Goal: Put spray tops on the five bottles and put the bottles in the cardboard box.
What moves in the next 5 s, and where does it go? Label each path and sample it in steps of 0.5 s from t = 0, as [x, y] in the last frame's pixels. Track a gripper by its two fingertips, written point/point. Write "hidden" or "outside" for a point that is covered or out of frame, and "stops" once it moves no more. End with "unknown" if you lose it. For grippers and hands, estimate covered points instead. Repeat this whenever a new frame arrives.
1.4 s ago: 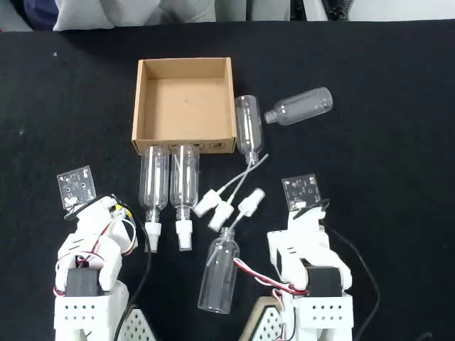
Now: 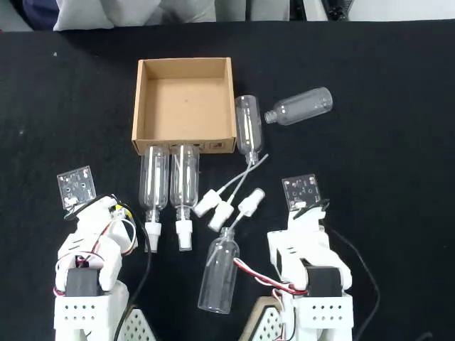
clear plastic bottle: [300, 107] [300, 107] [300, 107] [300, 107] [300, 107] [300, 107] [300, 107] [300, 107] [300, 107] [300, 109] [299, 116]
right gripper: [293, 220]/[301, 219] [298, 219]/[306, 218] [312, 206]/[321, 206] [322, 182]/[348, 182] [330, 155]/[379, 155] [326, 126]/[407, 128] [331, 85]/[380, 87] [315, 82]/[352, 85] [305, 84]/[339, 86] [299, 93]/[331, 95] [297, 101]/[326, 107]

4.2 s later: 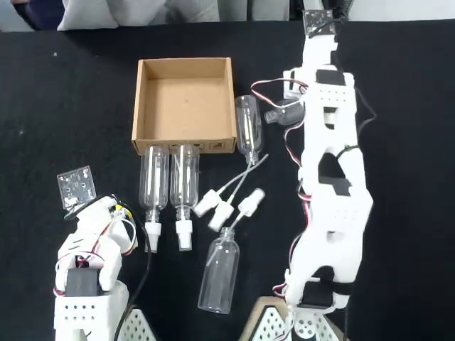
clear plastic bottle: [300, 107] [299, 110] [299, 120] [297, 129] [293, 132] [284, 131] [276, 130] [273, 126] [280, 126] [286, 132] [292, 140]
right gripper: [300, 88]/[333, 90] [299, 97]/[330, 99] [297, 103]/[324, 112] [294, 109]/[319, 123] [288, 111]/[314, 122] [277, 113]/[303, 120] [265, 115]/[292, 118] [261, 111]/[288, 113] [267, 111]/[295, 113] [274, 116]/[302, 119] [280, 123]/[308, 127]

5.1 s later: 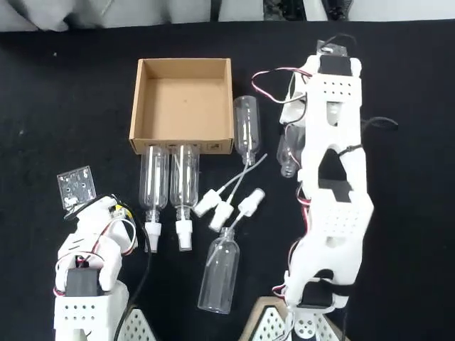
clear plastic bottle: [293, 141] [294, 149] [303, 163] [307, 176] [304, 181] [302, 178] stops
right gripper: [281, 124]/[309, 129] [291, 131]/[313, 147] [307, 145]/[321, 169] [318, 161]/[321, 190] [318, 162]/[321, 198] [321, 154]/[326, 194] [325, 138]/[342, 171] [324, 136]/[349, 155] [320, 145]/[348, 149] [315, 153]/[346, 142] [309, 163]/[338, 141]

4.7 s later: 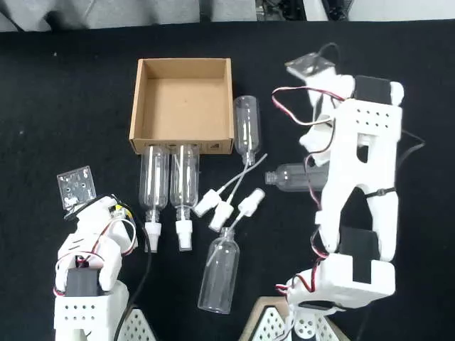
clear plastic bottle: [301, 178] [301, 178] [301, 178] [301, 178] [301, 178] [301, 181] [301, 187] [306, 191] [312, 191] [302, 188] [280, 184]
right gripper: [314, 157]/[346, 139] [307, 167]/[332, 143] [300, 177]/[319, 146] [296, 184]/[310, 151] [291, 192]/[301, 159] [290, 195]/[297, 165] [289, 198]/[297, 171] [290, 198]/[304, 173] [294, 195]/[312, 171] [282, 188]/[304, 167] [261, 179]/[287, 164]

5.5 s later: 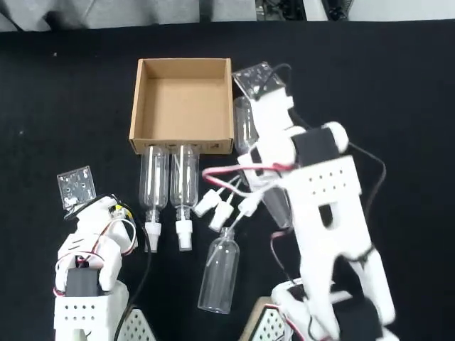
clear plastic bottle: [272, 190] [267, 182] [269, 177] [281, 170] [301, 162] [304, 162] [314, 158] [318, 158] [321, 159] stops
left gripper: [111, 200]/[118, 200] [111, 200]/[118, 200] [115, 206]/[122, 205] [125, 221]/[132, 220] [127, 224]/[134, 223] [127, 211]/[134, 211] [131, 188]/[139, 190] [152, 193]/[164, 196] [173, 198]/[188, 203] [191, 197]/[211, 206] [195, 195]/[215, 207]
right gripper: [252, 182]/[282, 169] [246, 171]/[276, 159] [250, 164]/[280, 154] [263, 155]/[294, 149] [285, 144]/[317, 145] [289, 143]/[321, 146] [303, 138]/[334, 145] [307, 138]/[338, 146] [311, 138]/[342, 148] [316, 138]/[346, 149] [316, 138]/[346, 149]

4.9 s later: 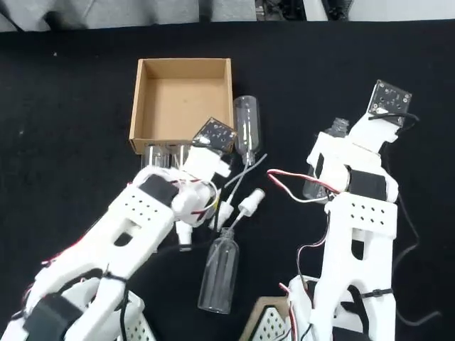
white spray top with tube: [219, 193] [219, 193] [217, 191] [215, 189] [215, 183] [191, 188] [156, 173] [120, 158] [92, 146] [91, 142] [90, 138]
left gripper: [195, 195]/[215, 206] [195, 195]/[215, 209] [197, 195]/[212, 207] [198, 195]/[210, 205] [199, 188]/[210, 199] [178, 191]/[189, 200] [148, 178]/[158, 180] [118, 165]/[127, 160] [94, 154]/[101, 143] [94, 150]/[99, 139] [93, 146]/[97, 134]

